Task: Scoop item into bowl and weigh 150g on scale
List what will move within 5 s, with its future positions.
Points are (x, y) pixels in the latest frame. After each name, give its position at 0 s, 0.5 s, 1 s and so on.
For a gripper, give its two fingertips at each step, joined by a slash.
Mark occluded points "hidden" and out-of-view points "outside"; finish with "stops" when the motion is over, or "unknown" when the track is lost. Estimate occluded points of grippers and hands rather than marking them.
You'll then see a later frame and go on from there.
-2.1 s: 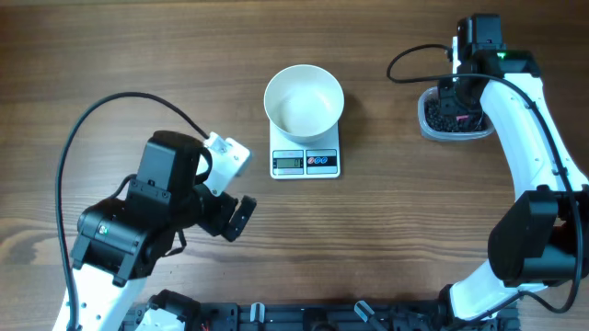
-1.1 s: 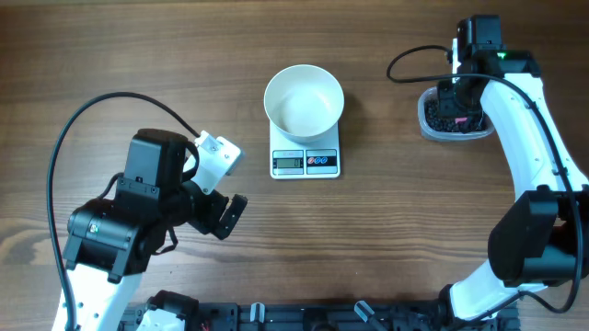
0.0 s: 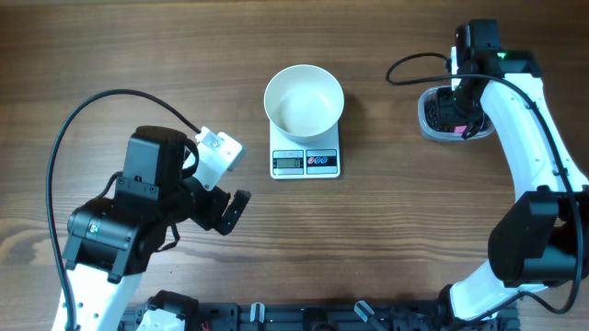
pink scoop with blue handle: (461, 120) (461, 120) (469, 119) (472, 116) (468, 119) (464, 121) (467, 119) stops
robot's right gripper: (460, 117)/(461, 117) (460, 118)/(460, 118) (467, 115)/(468, 115) (476, 106)/(477, 106) (475, 111)/(476, 110) (462, 119)/(463, 119) (461, 120)/(462, 120) (460, 119)/(461, 119) (465, 121)/(466, 121) (460, 126)/(461, 126) (462, 129)/(462, 129)

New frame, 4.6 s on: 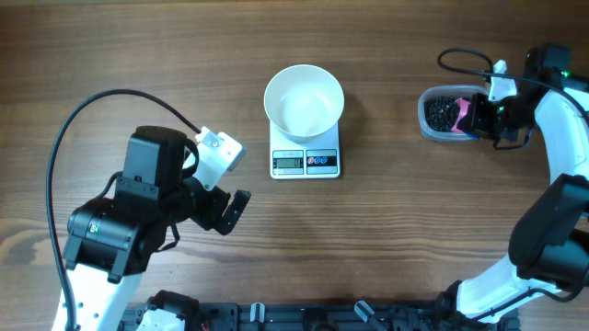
pink scoop with blue handle: (467, 118) (470, 118) (471, 118) (472, 117) (476, 110) (469, 92) (444, 74) (414, 59) (379, 50) (346, 65) (331, 79)
robot's right gripper: (459, 127)/(460, 127) (462, 129)/(463, 129) (475, 128)/(475, 128) (477, 127)/(477, 127) (484, 120)/(484, 120) (482, 105)/(482, 106) (451, 87)/(451, 87) (424, 75)/(424, 75) (386, 64)/(386, 64) (355, 81)/(355, 81) (338, 96)/(339, 96)

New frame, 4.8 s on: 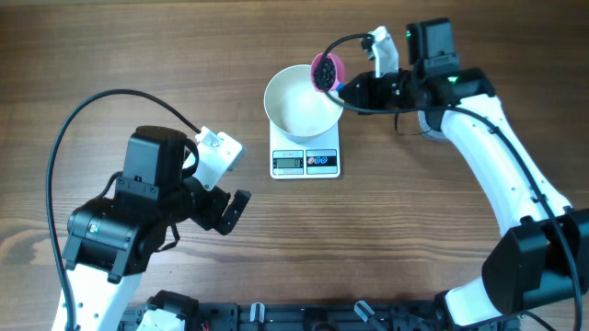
pink scoop with blue handle: (332, 76) (329, 82) (326, 83) (331, 81) (326, 84) (325, 85) (324, 85) (320, 89) stops
robot's right gripper: (342, 92)/(343, 92) (336, 97)/(337, 97) (333, 98)/(334, 97) (337, 95)/(338, 95) (333, 98)/(333, 98) (333, 98)/(334, 98) (331, 99)/(332, 98) (331, 102)/(332, 102) (328, 102)/(329, 101) (332, 98)/(333, 97) (332, 97)/(333, 96)

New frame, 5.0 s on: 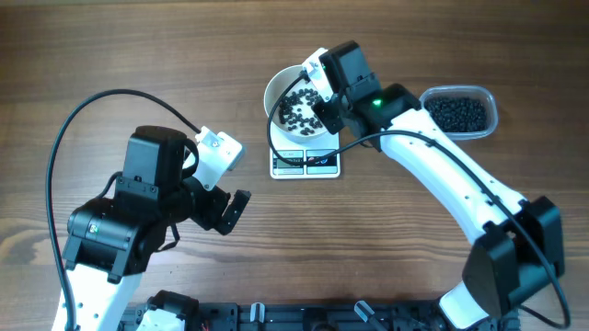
pink scoop with blue handle: (320, 89) (429, 88) (459, 112) (448, 118) (452, 121) (446, 121) (456, 123) (465, 122) (467, 121) (464, 120) (462, 118)
robot's right gripper: (332, 97)/(333, 96) (440, 111)/(441, 110) (463, 127)/(464, 127) (441, 134)/(442, 134) (445, 134)/(446, 134) (437, 137)/(437, 137) (451, 140)/(452, 141) (460, 139)/(461, 140) (462, 137)/(462, 137) stops

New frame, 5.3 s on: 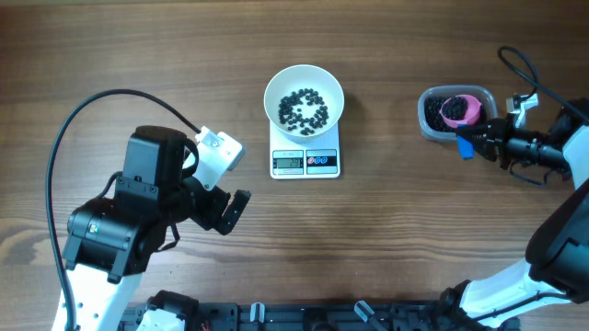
pink scoop with blue handle: (461, 118) (460, 112) (462, 104) (440, 95) (401, 84) (361, 74) (345, 76) (335, 82) (338, 92) (338, 90) (327, 92)
robot's right gripper: (457, 131)/(458, 132) (456, 127)/(456, 127) (457, 121)/(457, 121) (451, 110)/(450, 110) (419, 94)/(419, 95) (361, 90)/(361, 90) (337, 100)/(337, 100) (330, 104)/(331, 104) (336, 111)/(337, 111) (337, 109)/(337, 109) (326, 115)/(327, 114)

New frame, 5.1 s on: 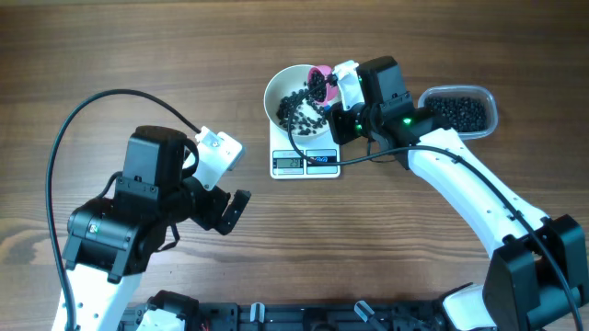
pink scoop with blue handle: (325, 92) (326, 90) (327, 89) (322, 90) (319, 90) (319, 90) (320, 89) (355, 86) (410, 103) (456, 119) (451, 116)
robot's right gripper: (328, 114)/(329, 113) (333, 111)/(334, 111) (335, 110)/(336, 110) (330, 111)/(331, 111) (332, 111)/(332, 110) (332, 108)/(333, 108) (334, 110)/(335, 110) (353, 104)/(354, 104) (461, 129)/(462, 129) (457, 131)/(457, 131) (448, 129)/(455, 129)

